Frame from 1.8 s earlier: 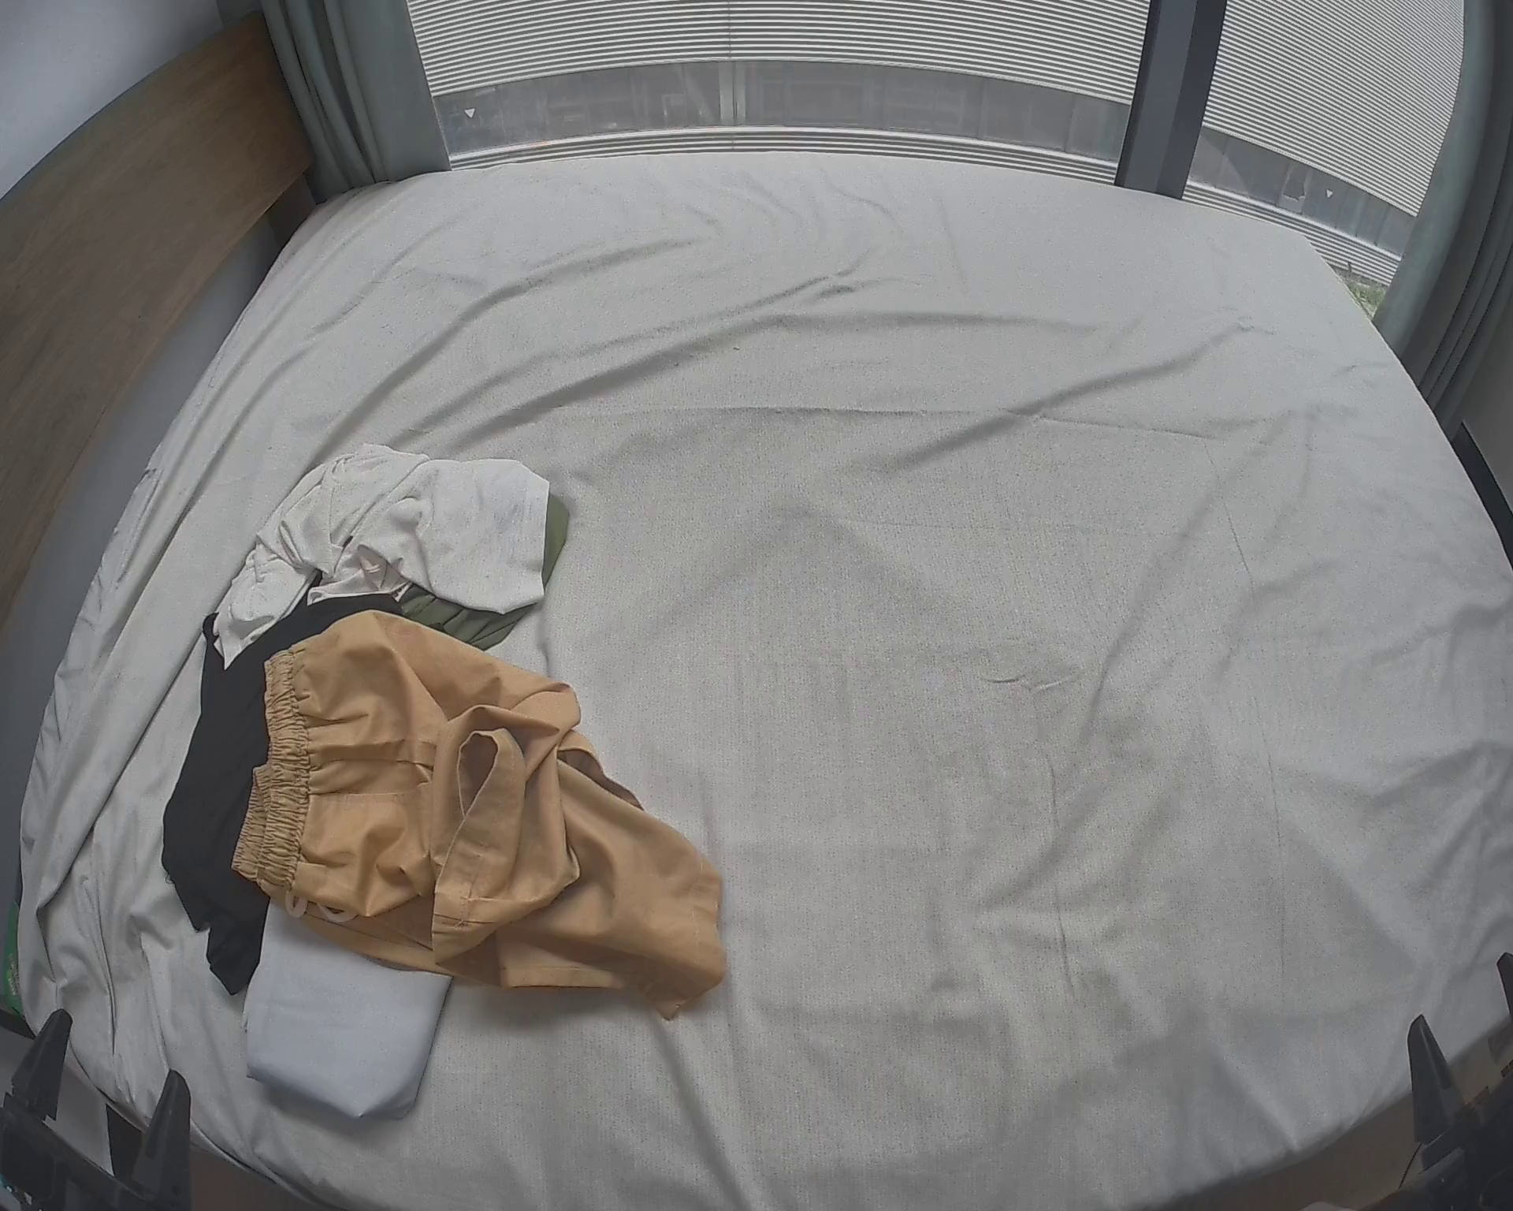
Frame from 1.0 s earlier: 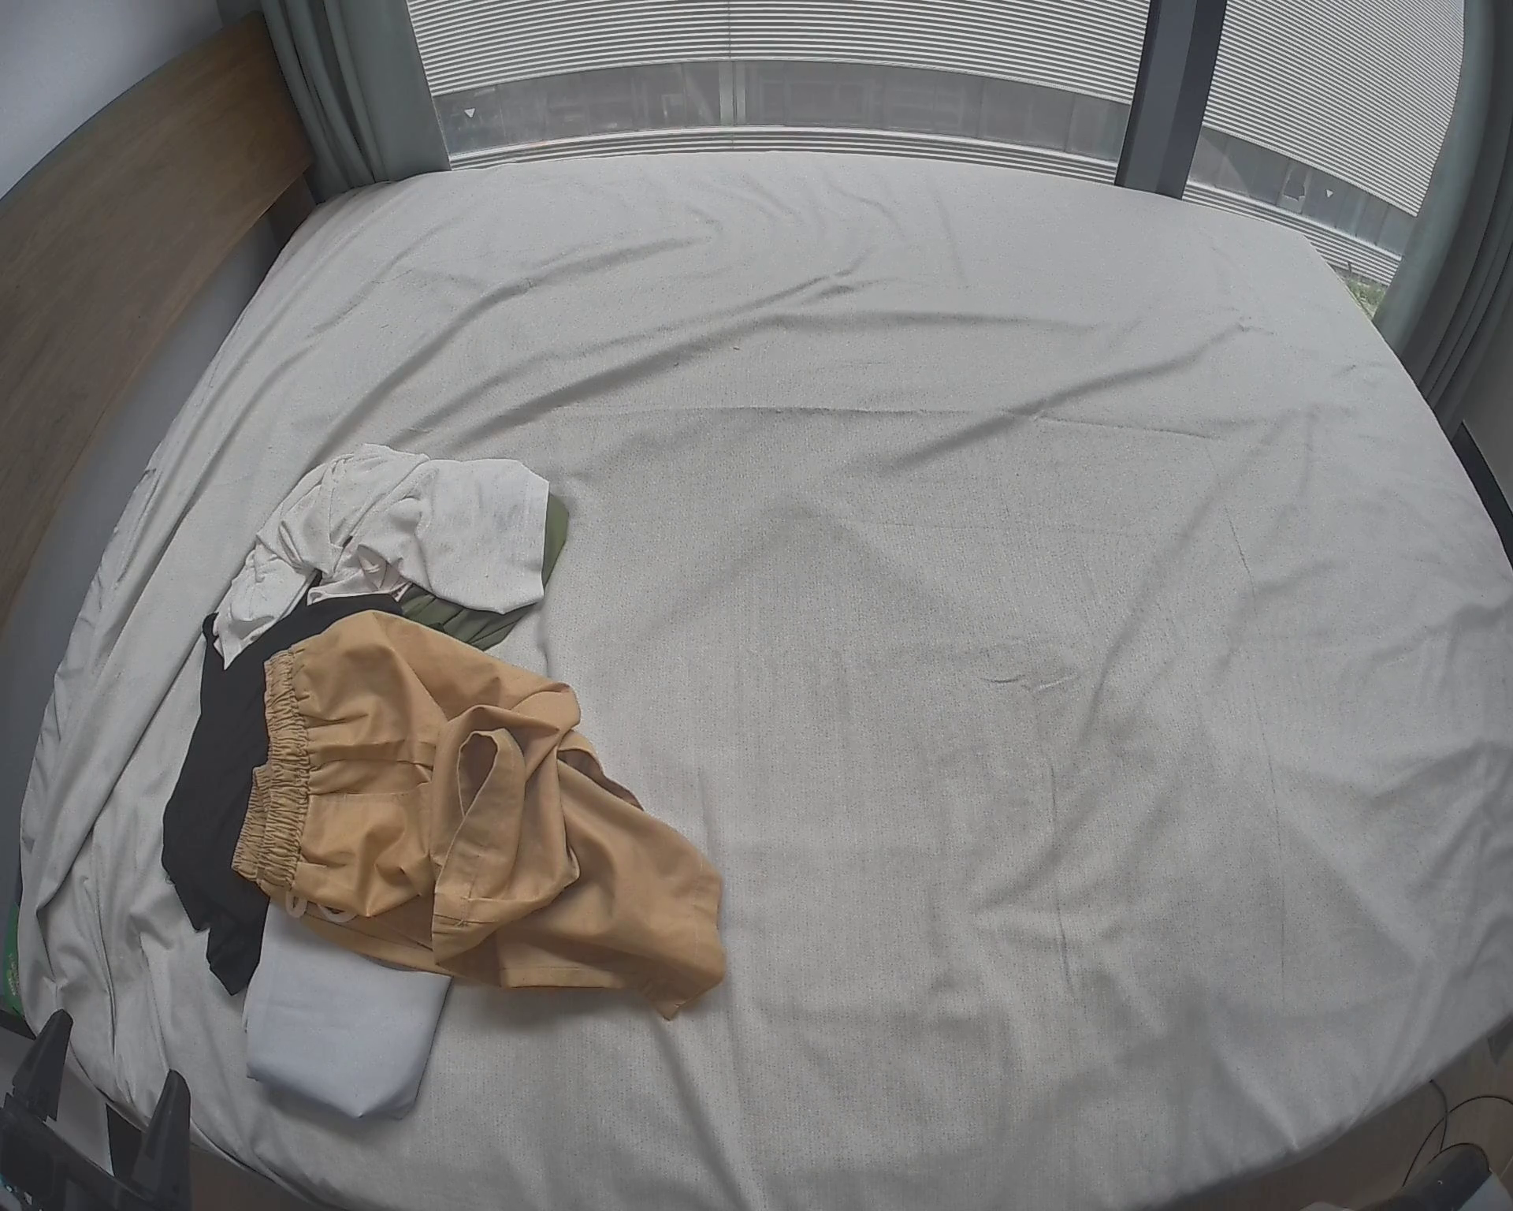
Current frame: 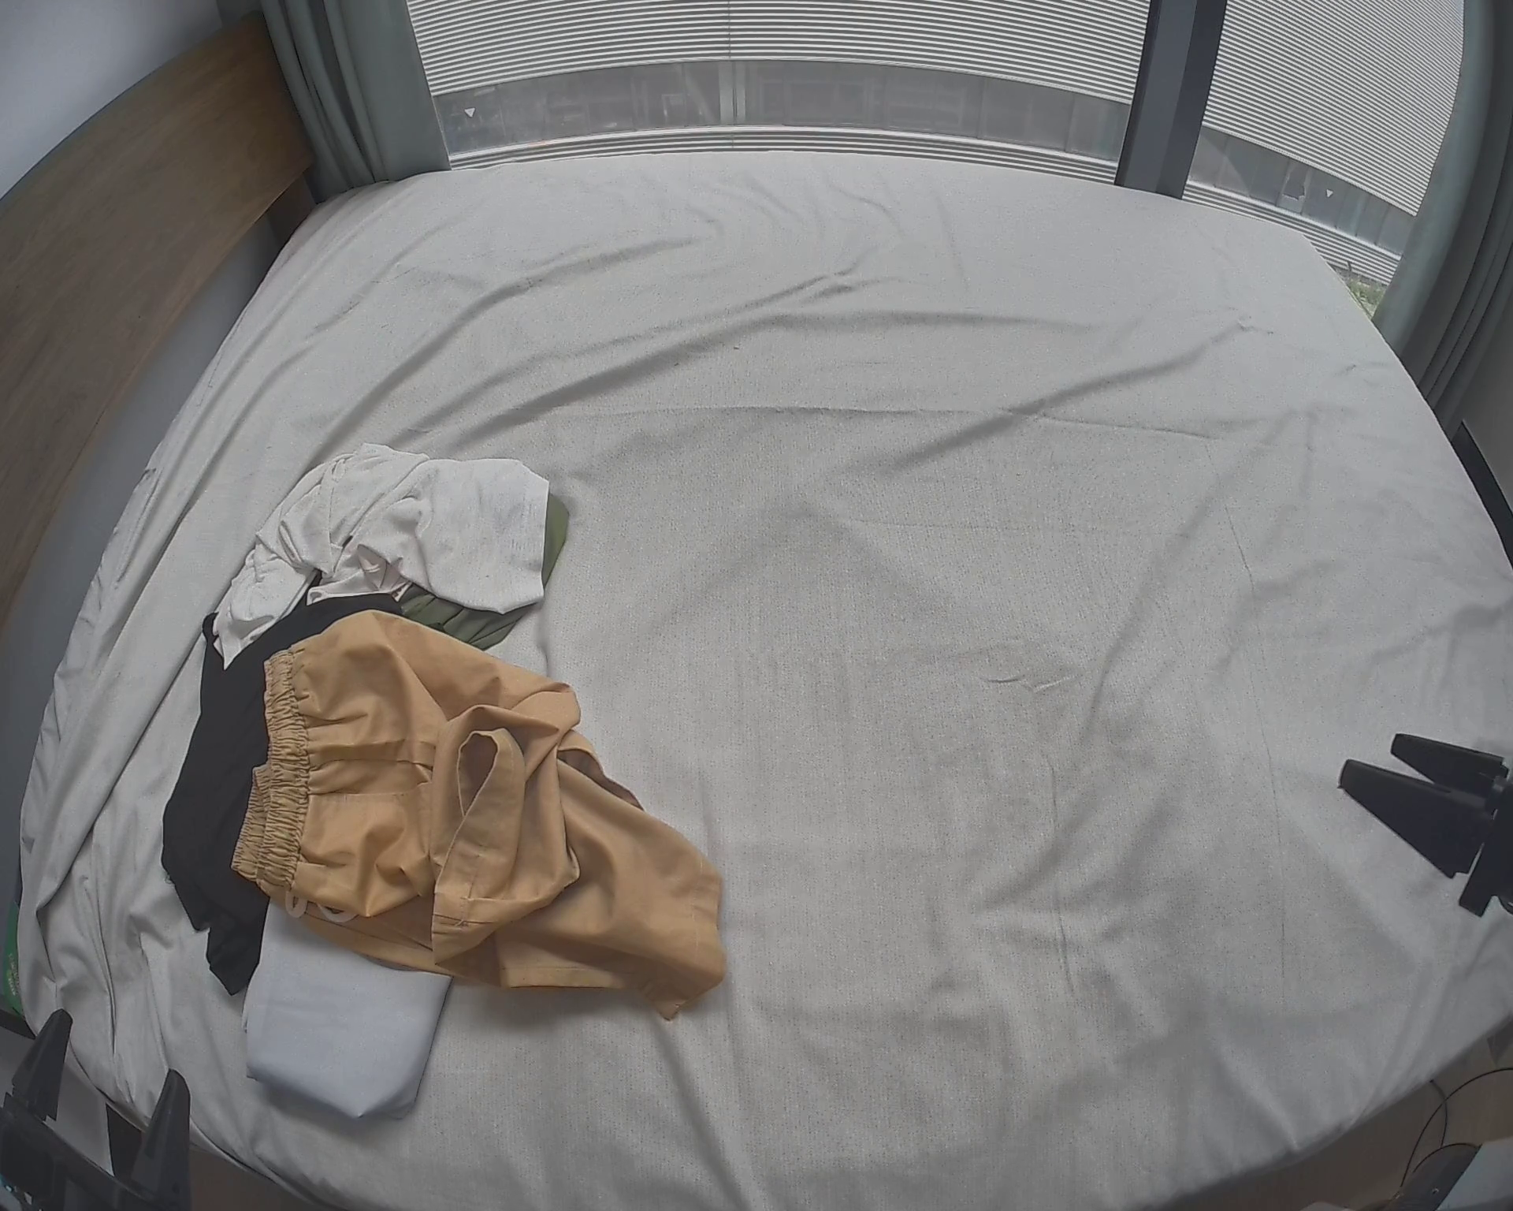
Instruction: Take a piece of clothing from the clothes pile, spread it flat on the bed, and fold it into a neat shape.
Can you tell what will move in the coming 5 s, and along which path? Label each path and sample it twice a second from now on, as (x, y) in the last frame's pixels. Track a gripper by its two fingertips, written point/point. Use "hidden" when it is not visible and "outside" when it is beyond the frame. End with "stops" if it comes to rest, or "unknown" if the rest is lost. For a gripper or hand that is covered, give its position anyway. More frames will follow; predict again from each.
tan drawstring shorts: (463, 823) (463, 823) (463, 823) (463, 823) (463, 823) (463, 823) (463, 823) (463, 823) (468, 825) (482, 831) (527, 848)
robot's right gripper: (1340, 761)/(1390, 736) (1158, 789)/(1232, 767) (1003, 812)/(1099, 789) (857, 855)/(965, 830) (763, 890)/(873, 861) (689, 915)/(799, 890) (651, 954)/(758, 926) (622, 957)/(728, 929) (669, 942)/(677, 940) (721, 980)/(728, 978) (811, 981)/(817, 979)

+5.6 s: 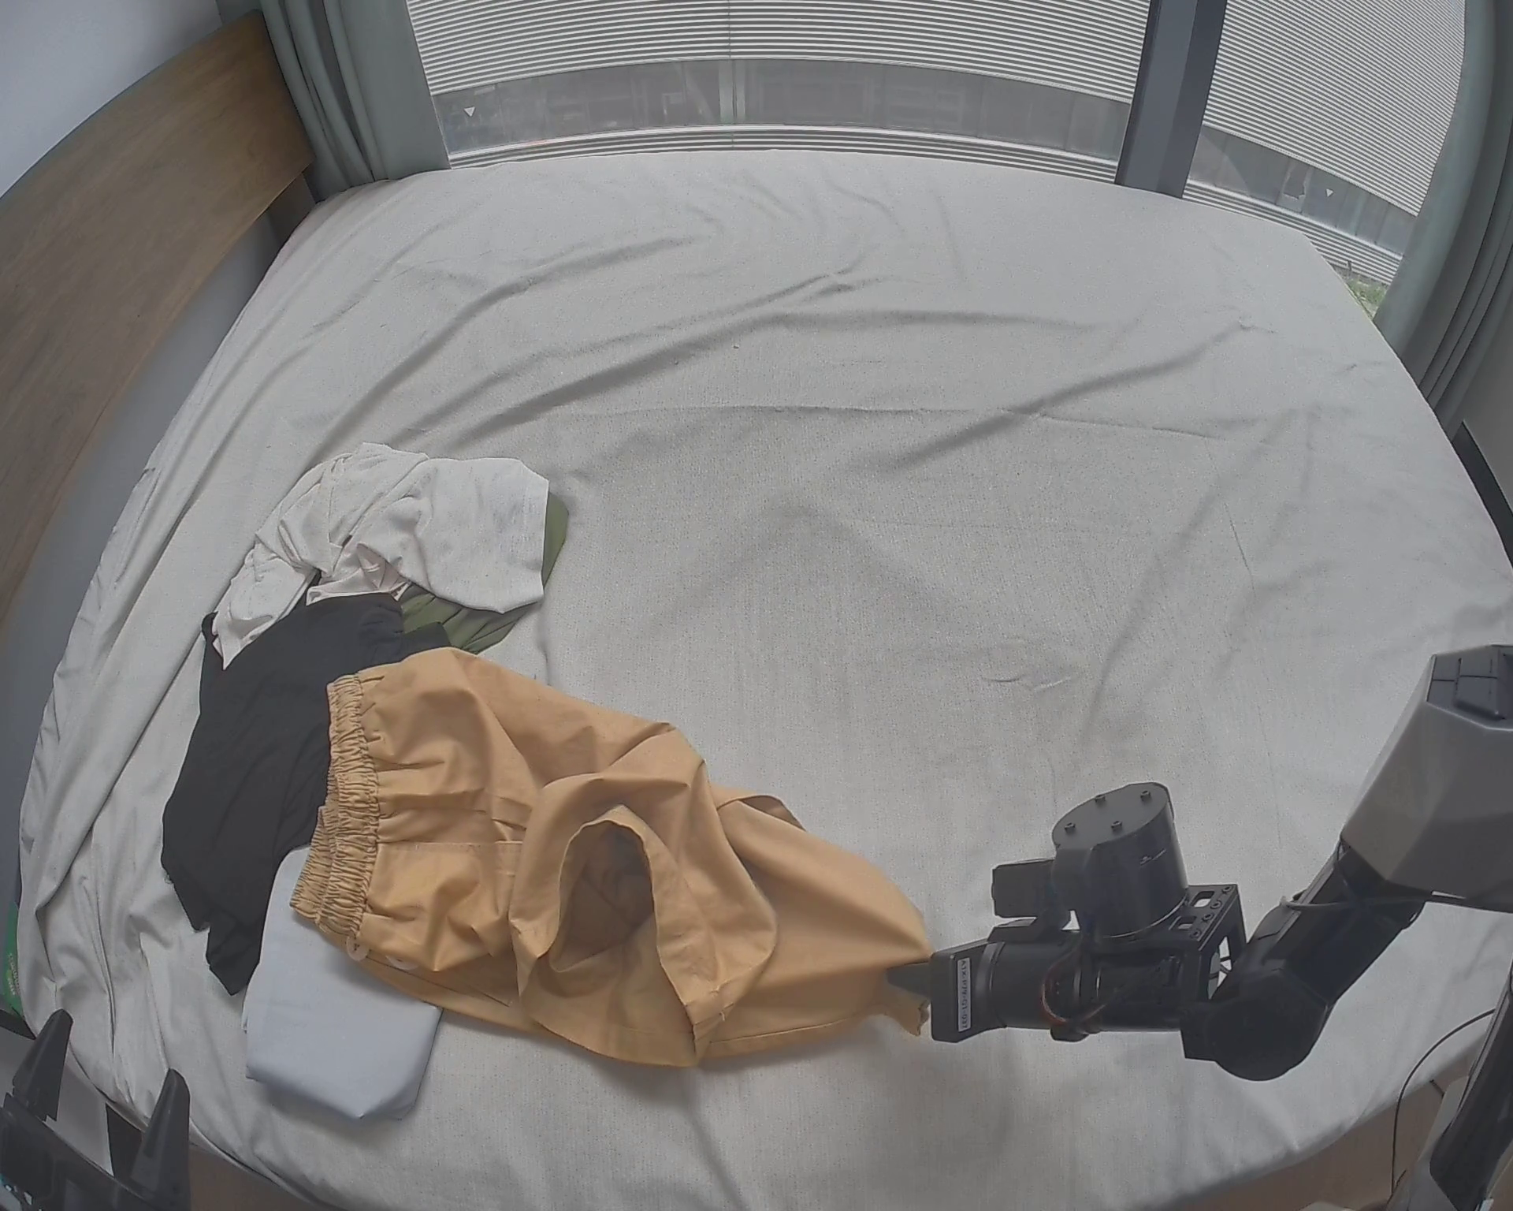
tan drawstring shorts: (582, 868) (636, 882) (688, 894) (737, 901) (782, 908) (811, 911) (823, 913) stops
robot's right gripper: (894, 965)/(900, 963) (960, 962)/(965, 960) (1018, 955)/(1023, 954) (1077, 944)/(1082, 943) (1121, 950)/(1126, 949) (1146, 949)/(1151, 948) (1153, 945)/(1157, 944) (1124, 900)/(1204, 888) (1093, 870)/(1169, 825) (958, 947)/(1037, 869) (855, 1017)/(944, 938)

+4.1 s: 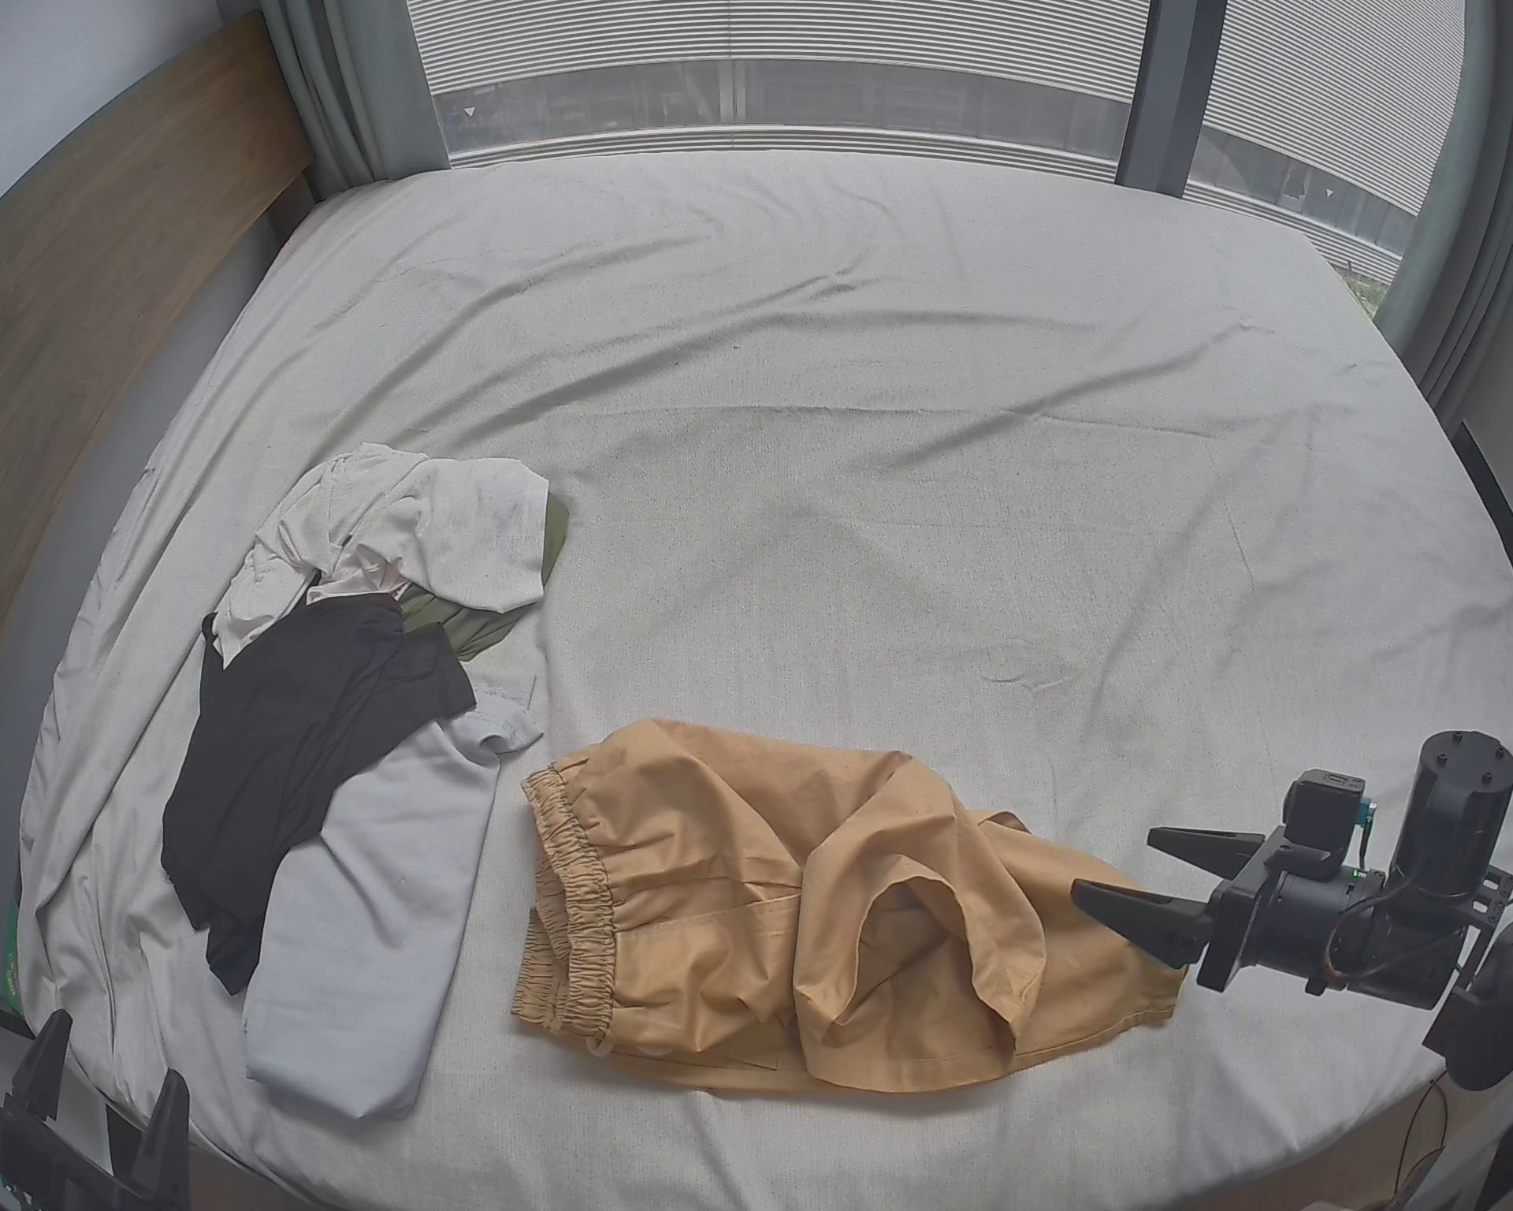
robot's right gripper: (1072, 883)/(1147, 830) (931, 963)/(1013, 883) (840, 1027)/(930, 950) (788, 1058)/(878, 986) (767, 1051)/(858, 984) (800, 1010)/(805, 1007) (873, 988)/(878, 985) (966, 902)/(970, 900) (1015, 887)/(1019, 885) (931, 941)/(1006, 895) (872, 1004)/(950, 940)

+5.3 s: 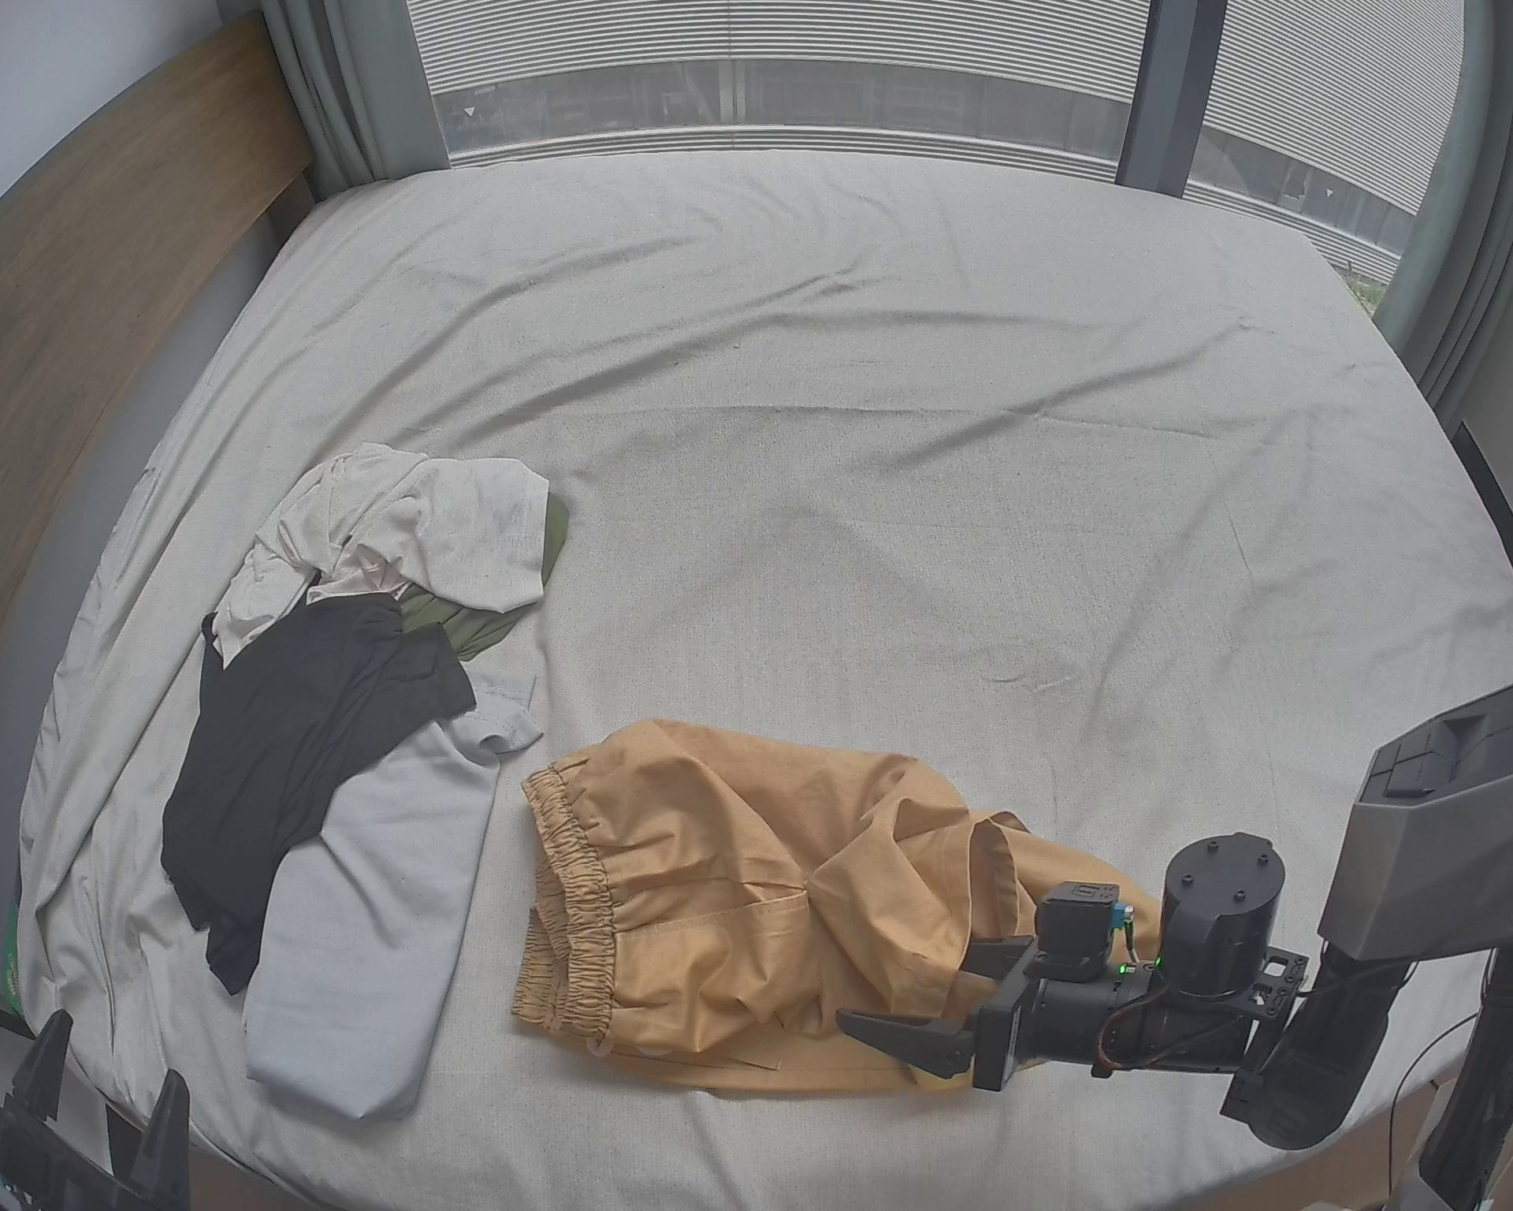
robot's left gripper: (67, 1012)/(172, 1072) (67, 1012)/(172, 1072) (67, 1012)/(172, 1072) (67, 1012)/(173, 1073) (77, 1012)/(192, 1091) (49, 988)/(161, 1069) outside (260, 778)/(280, 834) (345, 785)/(397, 808) (421, 850)/(484, 870) (473, 894)/(540, 912)
robot's right gripper: (836, 1010)/(916, 944) (801, 996)/(884, 931) (808, 976)/(856, 940) (845, 961)/(850, 958) (922, 931)/(926, 928) (1022, 823)/(1025, 821) (1048, 799)/(1051, 796) (1095, 776)/(1097, 774) (1103, 769)/(1105, 767) stops

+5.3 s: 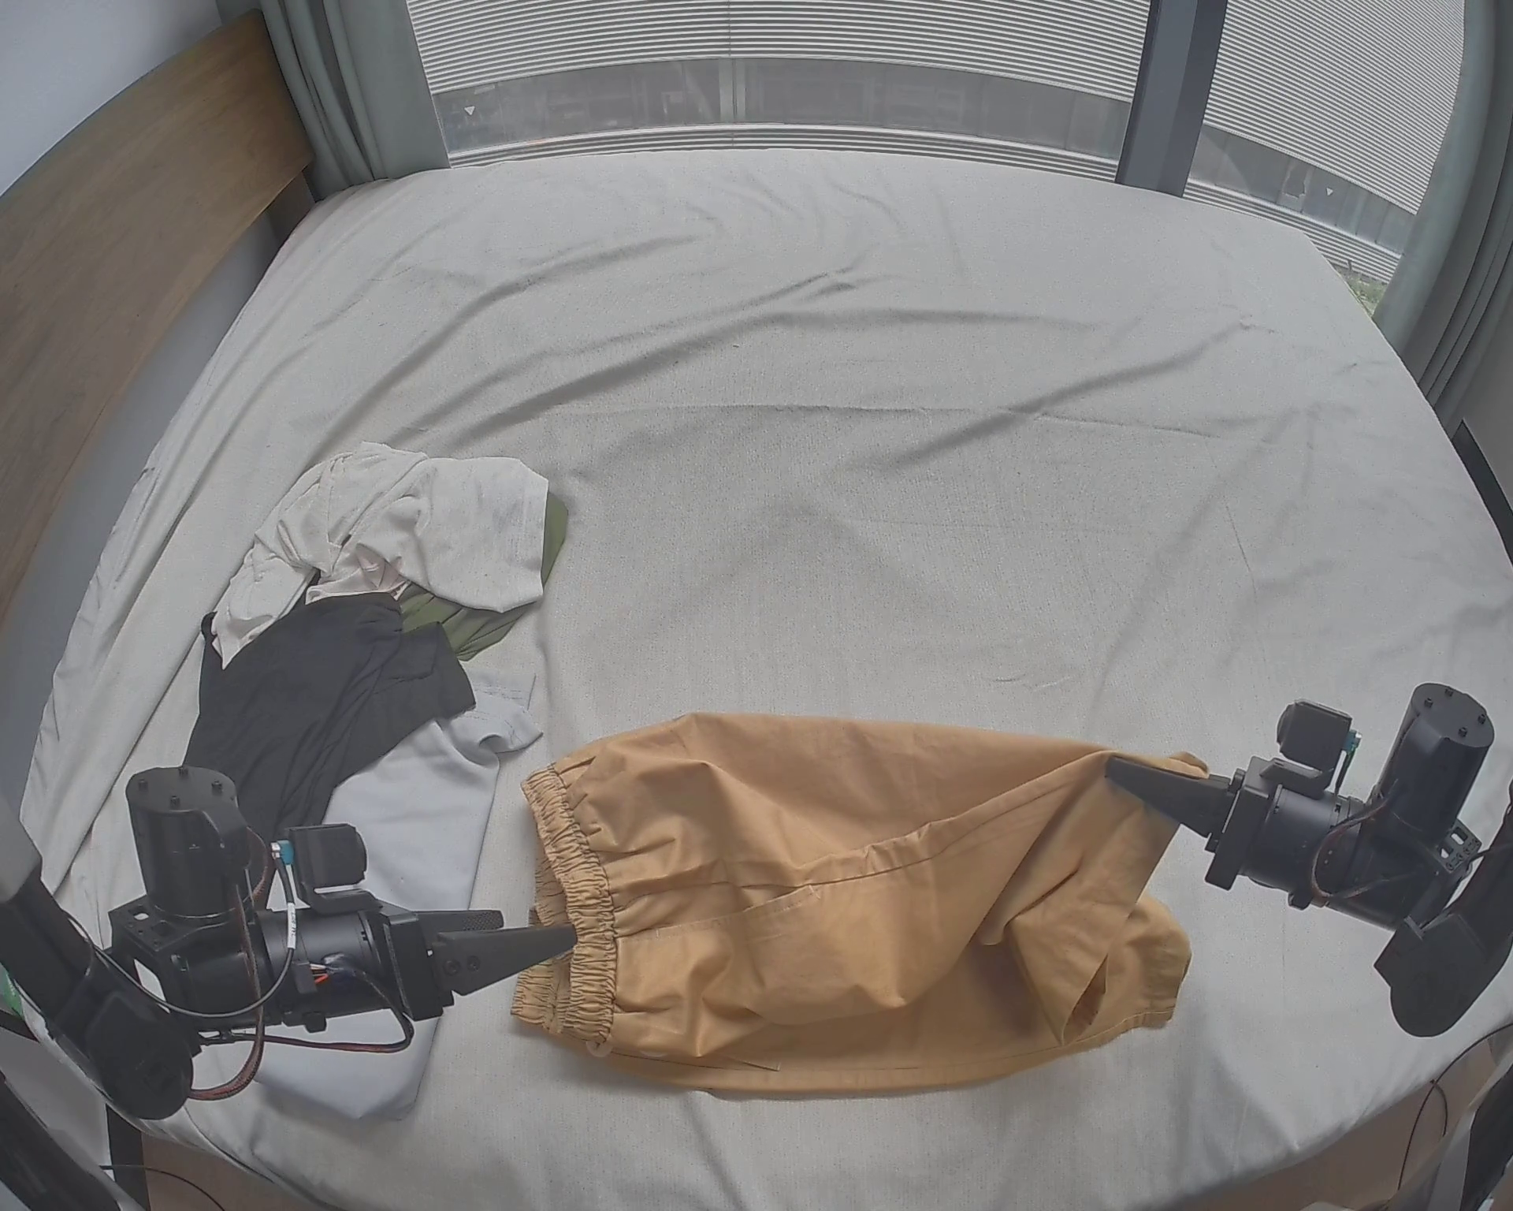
tan drawstring shorts: (851, 896) (853, 896) (854, 894) (856, 894) (856, 891) (857, 887) (860, 878) (859, 868) (858, 859) (860, 841) (861, 816)
robot's left gripper: (501, 915)/(571, 933) (537, 911)/(609, 933) (596, 925)/(672, 944) (626, 903)/(705, 921) (667, 905)/(678, 908) (666, 869)/(670, 870) (633, 757)/(637, 757) (601, 705)/(605, 706) (575, 682)/(579, 682) (563, 644)/(566, 643) (530, 602)/(534, 601)
robot's right gripper: (1114, 759)/(1116, 758) (1116, 755)/(1118, 754) (1124, 746)/(1126, 744) (1129, 741)/(1131, 740) (1132, 737)/(1133, 736) (1135, 736)/(1136, 735) (1155, 721)/(1157, 720) (1179, 689)/(1179, 689) (1191, 663)/(1191, 663) (1213, 625)/(1213, 626) (1233, 591)/(1233, 591)

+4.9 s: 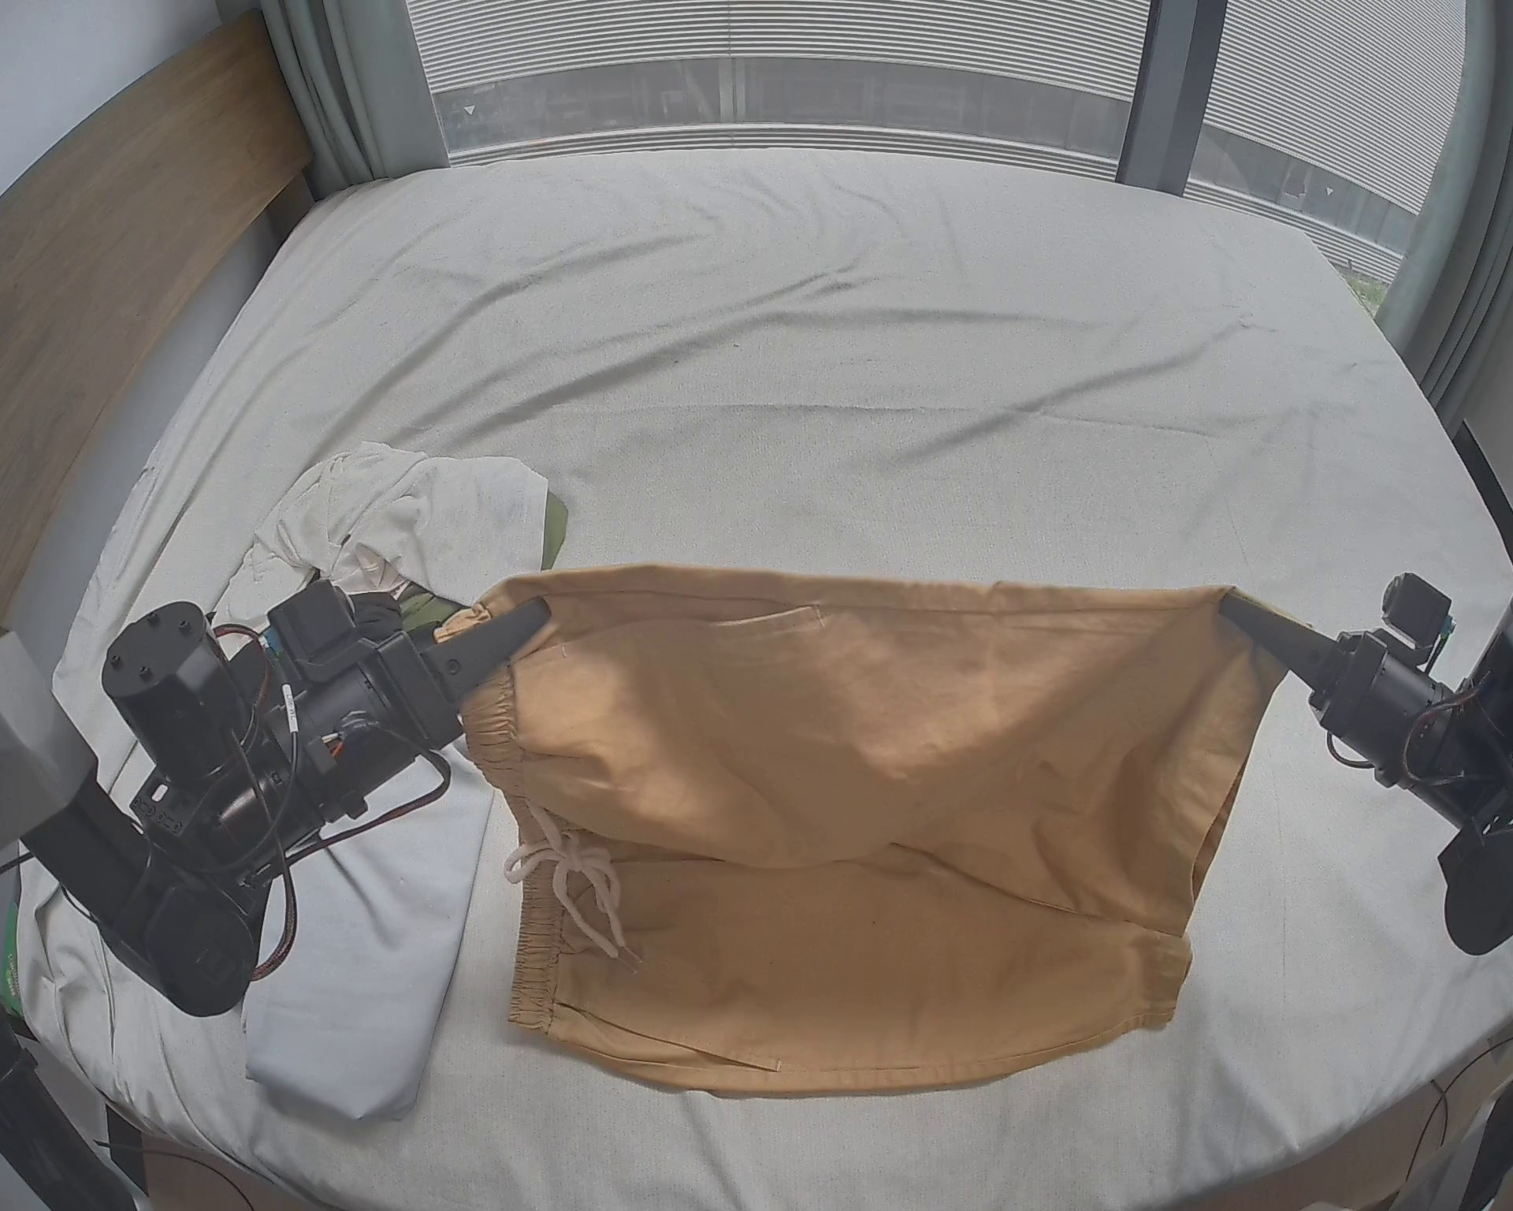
tan drawstring shorts: (860, 818) (863, 804) (869, 799) (869, 792) (866, 786) (863, 783) (859, 783) (853, 779) (846, 771) (844, 773) (823, 797)
robot's left gripper: (534, 606)/(537, 604) (518, 594)/(521, 592) (509, 586)/(512, 584) (497, 568)/(499, 566) (487, 559)/(489, 557) (504, 559)/(506, 558) (530, 549)/(534, 547) (542, 522)/(546, 520) (554, 511)/(558, 509) (561, 521)/(575, 512) (555, 549)/(612, 511)
robot's right gripper: (1231, 595)/(1232, 595) (1244, 579)/(1244, 579) (1262, 562)/(1262, 562) (1269, 546)/(1270, 547) (1275, 542)/(1275, 542) (1254, 551)/(1254, 552) (1225, 538)/(1225, 539) (1198, 531)/(1198, 532) (1176, 514)/(1177, 515) (1162, 523)/(1163, 525) (1145, 540)/(1166, 561)

